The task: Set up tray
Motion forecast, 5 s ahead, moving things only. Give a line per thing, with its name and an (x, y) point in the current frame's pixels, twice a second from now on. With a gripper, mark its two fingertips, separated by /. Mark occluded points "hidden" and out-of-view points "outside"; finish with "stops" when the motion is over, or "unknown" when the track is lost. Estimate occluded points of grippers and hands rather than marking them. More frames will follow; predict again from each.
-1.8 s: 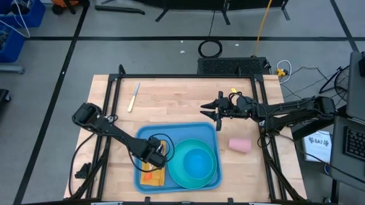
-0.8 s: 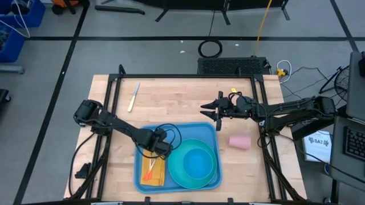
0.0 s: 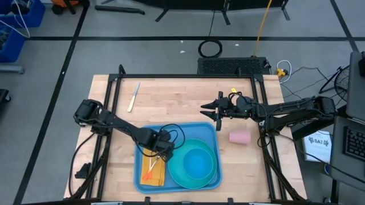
pink cup: (240, 137) (240, 140) (240, 145) (240, 144) (240, 141) (240, 138) (240, 139) (240, 142) (240, 143) (240, 143) (240, 139)
robot's left gripper: (161, 146)/(164, 149) (162, 149)/(163, 149) (162, 146)/(162, 146) (159, 143)/(159, 143) (153, 142)/(153, 142) (151, 143)/(151, 143) (150, 144)/(151, 144) (152, 142)/(154, 143) (140, 112)/(142, 113) (134, 103)/(137, 104) (132, 98)/(135, 99)
robot's right gripper: (200, 110)/(201, 106) (200, 110)/(201, 106) (200, 110)/(201, 106) (200, 110)/(201, 106) (200, 110)/(201, 106) (200, 110)/(201, 106) (200, 110)/(201, 106) (200, 110)/(201, 106) (215, 108)/(215, 104) (227, 111)/(228, 108) (243, 132)/(244, 131)

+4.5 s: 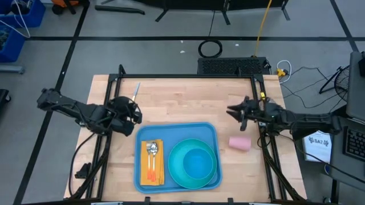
pink cup: (240, 143) (240, 140) (240, 138) (240, 141) (239, 143) (232, 141) (222, 131) (206, 128) (205, 128) stops
robot's right gripper: (227, 109)/(228, 106) (242, 131)/(243, 130) (248, 136)/(248, 136) (255, 137)/(255, 137) (249, 144)/(254, 142) (235, 148)/(238, 147) (225, 137)/(225, 137) (218, 133)/(218, 133) (220, 134)/(220, 134) (217, 138)/(217, 137) (213, 140)/(214, 135)

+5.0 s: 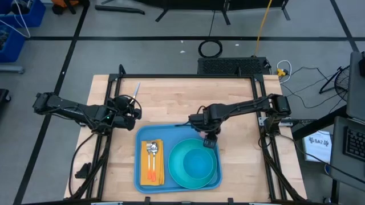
cream-handled knife: (133, 97) (133, 97) (133, 97) (133, 97) (133, 97) (134, 97) (134, 97) (135, 97) (146, 121) (158, 144) (161, 160)
robot's left gripper: (132, 98)/(135, 100) (132, 98)/(135, 100) (127, 104)/(130, 104) (128, 102)/(131, 102) (130, 107)/(133, 107) (130, 102)/(133, 102) (130, 105)/(134, 106) (130, 106)/(132, 106) (141, 115)/(143, 116) (161, 153)/(163, 153) (161, 170)/(163, 170)
robot's right gripper: (213, 140)/(214, 135) (203, 135)/(204, 128) (195, 110)/(197, 103) (215, 104)/(217, 97) stops

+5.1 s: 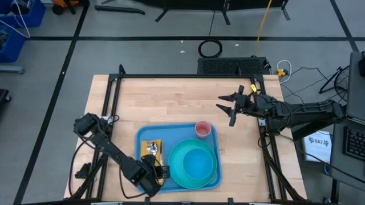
robot's left gripper: (160, 171)/(163, 171) (157, 171)/(159, 171) (155, 169)/(163, 168) (162, 159)/(169, 166) (143, 123)/(149, 132) (149, 117)/(151, 127) (146, 113)/(148, 123) stops
robot's right gripper: (217, 103)/(219, 97) (217, 104)/(218, 98) (217, 104)/(218, 98) (224, 103)/(226, 96) (247, 101)/(248, 95) (255, 108)/(255, 102) (250, 112)/(250, 106) (234, 117)/(234, 111) (231, 121)/(231, 115) stops

